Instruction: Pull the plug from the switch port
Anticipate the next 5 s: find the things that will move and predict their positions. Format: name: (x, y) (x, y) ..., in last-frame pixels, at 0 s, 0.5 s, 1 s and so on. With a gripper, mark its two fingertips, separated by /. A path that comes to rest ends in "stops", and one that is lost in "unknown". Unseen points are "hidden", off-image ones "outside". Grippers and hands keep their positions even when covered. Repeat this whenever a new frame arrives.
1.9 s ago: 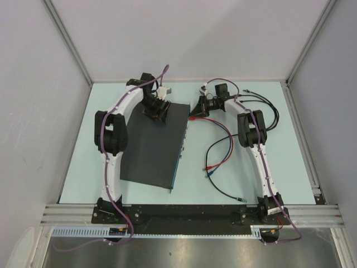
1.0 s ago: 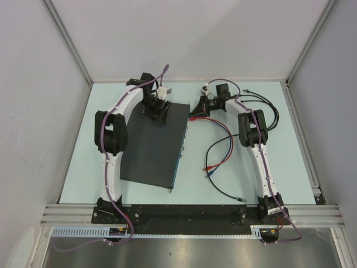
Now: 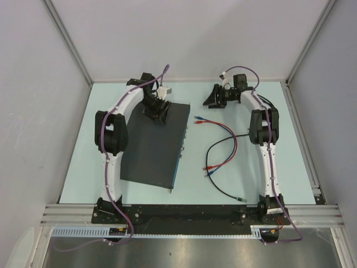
red network cable: (223, 143) (223, 143) (223, 143) (224, 136) (231, 112) (251, 112) (262, 110) (259, 112) stops
robot's right gripper: (203, 105)/(208, 107) (222, 120)/(230, 117) (226, 128)/(232, 125) (229, 126)/(229, 126) (235, 91)/(235, 91) (275, 93)/(275, 93) (261, 91)/(261, 90) (239, 95)/(245, 89) (220, 133)/(226, 129) (225, 136)/(230, 133) (228, 130)/(233, 127)

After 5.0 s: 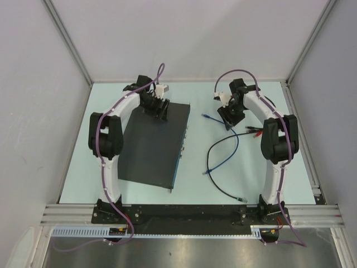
blue network cable: (224, 142) (224, 142) (223, 145) (223, 145) (225, 142) (234, 133) (250, 123) (265, 114) stops
robot's right gripper: (227, 130)/(233, 126) (232, 132)/(234, 131) (230, 132)/(230, 132) (227, 125)/(230, 122) (231, 133)/(236, 130) (232, 128)/(232, 128) (268, 100)/(268, 100) (268, 95)/(268, 95) (254, 90)/(269, 83) (219, 97)/(234, 93) (204, 126)/(218, 123)

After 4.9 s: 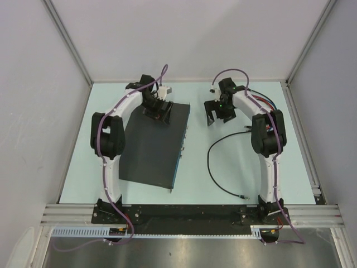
robot's left gripper: (156, 119)/(169, 124) (153, 126)/(165, 132) (153, 130)/(164, 134) (156, 136)/(159, 136) stops
robot's right gripper: (208, 125)/(223, 122) (199, 122)/(207, 122) (191, 118)/(195, 121) (187, 123)/(191, 127) (183, 123)/(186, 128) (187, 122)/(188, 127) (203, 120)/(204, 125) (187, 122)/(190, 126) (189, 124)/(191, 127) (188, 126)/(189, 128) (187, 126)/(188, 128)

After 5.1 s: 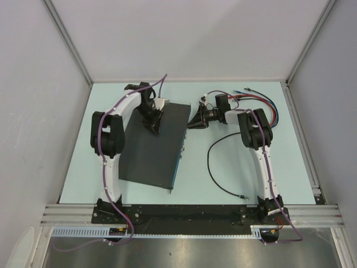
small silver transceiver plug: (186, 128) (186, 128) (186, 128) (186, 128) (186, 128) (186, 128) (185, 127) (185, 127) (187, 126) (212, 119) (234, 113)
robot's left gripper: (157, 134)/(158, 135) (157, 134)/(158, 134) (157, 135)/(159, 135) (157, 133)/(159, 133) (154, 125)/(157, 126) (154, 120)/(156, 121) (152, 124)/(155, 125) stops
robot's right gripper: (187, 126)/(188, 128) (187, 127)/(188, 129) (187, 127)/(188, 127) (194, 129)/(196, 131) (193, 117)/(196, 111) (190, 128)/(191, 120) (186, 130)/(187, 123) (186, 128)/(186, 127) (190, 129)/(191, 127) (208, 130)/(209, 128) (238, 118)/(239, 117)

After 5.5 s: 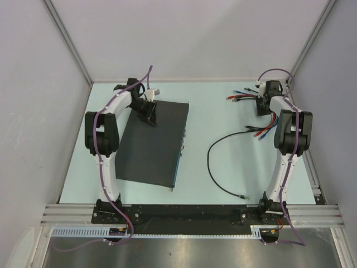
small silver transceiver plug: (184, 136) (184, 136) (184, 136) (184, 136) (184, 136) (184, 136) (184, 136) (185, 135) (209, 122) (247, 115) (257, 117)
robot's left gripper: (154, 125)/(157, 125) (154, 124)/(157, 125) (146, 86)/(157, 90) (155, 127)/(155, 127) (154, 130)/(154, 130) (154, 130)/(154, 130) (154, 129)/(154, 129) (157, 123)/(157, 123) (158, 125)/(159, 125) stops
robot's right gripper: (258, 115)/(260, 115) (231, 112)/(240, 109) (203, 83)/(216, 76) (192, 132)/(196, 128) (187, 136)/(191, 132) (184, 141)/(186, 136) (184, 138)/(185, 136) (187, 137)/(187, 136) (213, 128)/(214, 127) (249, 114)/(250, 114) (258, 121)/(259, 122)

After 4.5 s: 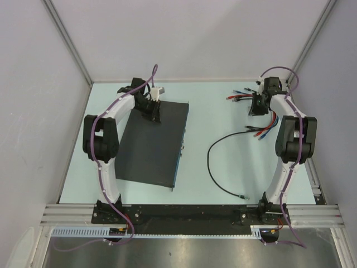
small silver transceiver plug: (251, 114) (258, 117) (259, 115) hidden hidden (259, 115) (259, 115) (259, 115) (259, 115) hidden (259, 115)
robot's left gripper: (159, 122)/(160, 123) (159, 123)/(160, 123) (158, 125)/(161, 125) (148, 105)/(153, 108) (158, 137)/(158, 137) (157, 142)/(157, 142) (156, 143)/(156, 143) (156, 143)/(156, 143) (155, 144)/(155, 144) (153, 137)/(153, 137) (152, 130)/(152, 130)
robot's right gripper: (250, 114)/(251, 115) (258, 121)/(260, 122) (236, 105)/(250, 110) (216, 108)/(227, 110) (201, 127)/(208, 126) (192, 146)/(196, 144) (180, 148)/(183, 144) (183, 153)/(183, 149) (196, 157)/(195, 155) (210, 113)/(222, 97) (190, 147)/(192, 138)

